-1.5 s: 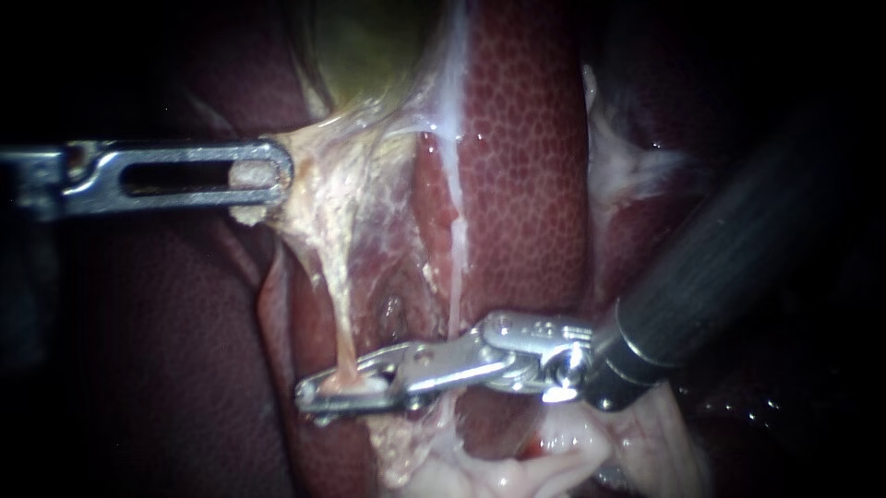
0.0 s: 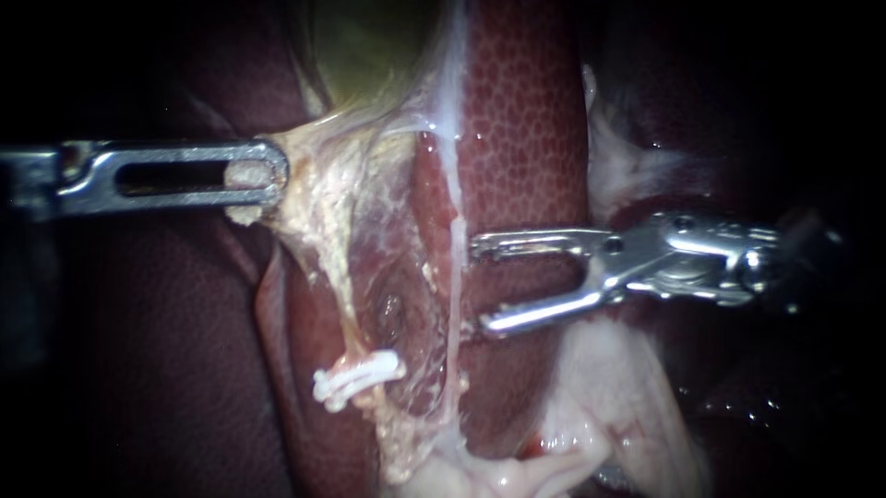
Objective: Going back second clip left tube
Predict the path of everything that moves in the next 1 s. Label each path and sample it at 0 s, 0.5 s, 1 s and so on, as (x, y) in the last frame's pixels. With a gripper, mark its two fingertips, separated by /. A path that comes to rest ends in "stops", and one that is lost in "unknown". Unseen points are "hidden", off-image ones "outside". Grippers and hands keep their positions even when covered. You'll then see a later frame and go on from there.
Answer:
white surgical clip: (357, 378) (366, 377) (389, 375)
gallbladder with pale duct: (345, 152) (355, 150) (375, 151)
left gripper: (285, 167)/(280, 188) (303, 165)/(297, 186) (352, 187)/(347, 205)
right gripper: (473, 246)/(480, 326) (526, 231)/(539, 319) (545, 228)/(560, 317)

